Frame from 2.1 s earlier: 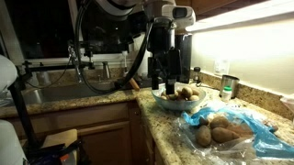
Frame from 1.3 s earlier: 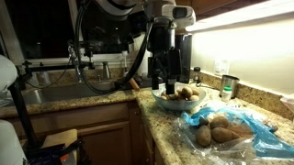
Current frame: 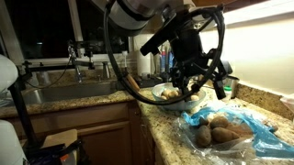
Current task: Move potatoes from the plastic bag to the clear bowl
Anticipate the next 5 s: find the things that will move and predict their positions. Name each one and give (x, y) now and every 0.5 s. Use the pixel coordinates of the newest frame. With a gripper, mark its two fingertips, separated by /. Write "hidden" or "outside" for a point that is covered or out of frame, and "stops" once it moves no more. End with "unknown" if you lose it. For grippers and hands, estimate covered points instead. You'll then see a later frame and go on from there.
gripper: (221, 98)/(190, 101) (230, 114)/(194, 114) (220, 118)/(188, 116) (219, 120)/(187, 117) (223, 123)/(193, 120) (224, 122)/(196, 120) (217, 121)/(192, 119) (230, 115)/(203, 114) (232, 120)/(202, 117) (232, 126)/(202, 121) (223, 128)/(195, 124)

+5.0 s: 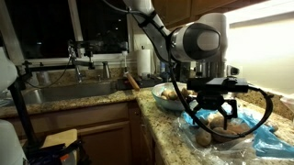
gripper: (223, 128)/(195, 124) (220, 132)/(193, 127) (219, 134)/(193, 130) (220, 137)/(193, 132) (221, 135)/(195, 131) (221, 132)/(196, 129) (224, 133)/(197, 130) (223, 136)/(195, 131) (221, 137)/(193, 132) (217, 135)/(191, 130) (216, 135)/(190, 130)

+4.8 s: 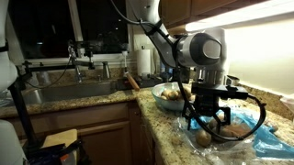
gripper: (216, 135)/(190, 130) (217, 136)/(191, 131) (217, 135)/(192, 131) (217, 135)/(192, 131) (218, 135)/(193, 131) (218, 134)/(193, 131) (218, 134)/(194, 131) (218, 134)/(194, 130) (217, 134)/(195, 131) (213, 135)/(200, 133) (214, 135)/(201, 133)

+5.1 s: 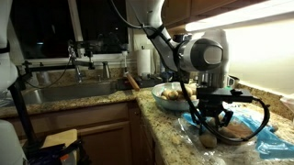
brown oval potato: (208, 138) (211, 140) (215, 142) (218, 144) stops
gripper: (215, 136)/(201, 134) (218, 138)/(204, 136) (223, 139)/(208, 137) (227, 123)/(212, 123) (231, 120)/(204, 120) (232, 126)/(203, 125) (228, 132)/(200, 130) (222, 138)/(196, 135) (224, 139)/(197, 137) (228, 141)/(201, 139) (230, 140)/(203, 138)

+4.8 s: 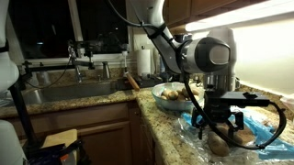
brown oval potato: (218, 144) (218, 144) (218, 144) (221, 145) (223, 145) (225, 145) (228, 135) (227, 122) (224, 109) (221, 96) (212, 89)
gripper: (229, 141)/(202, 138) (230, 140)/(203, 138) (231, 141)/(204, 139) (234, 144)/(207, 142) (232, 147)/(213, 146) (232, 146)/(214, 145) (237, 135)/(219, 134) (239, 122)/(221, 122) (239, 109)/(220, 110) (229, 97)/(213, 99) (220, 90)/(206, 92)

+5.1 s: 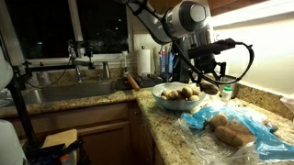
brown oval potato: (209, 88) (197, 85) (190, 84) (184, 84) (178, 84) (178, 86) stops
gripper: (217, 88)/(203, 91) (203, 85)/(191, 88) (192, 81)/(182, 84) (185, 84)/(176, 87) (183, 84)/(174, 87) (187, 80)/(172, 85) (195, 81)/(179, 86) (205, 83)/(187, 89) (215, 86)/(194, 91) (226, 97)/(201, 100) (229, 107)/(201, 108)

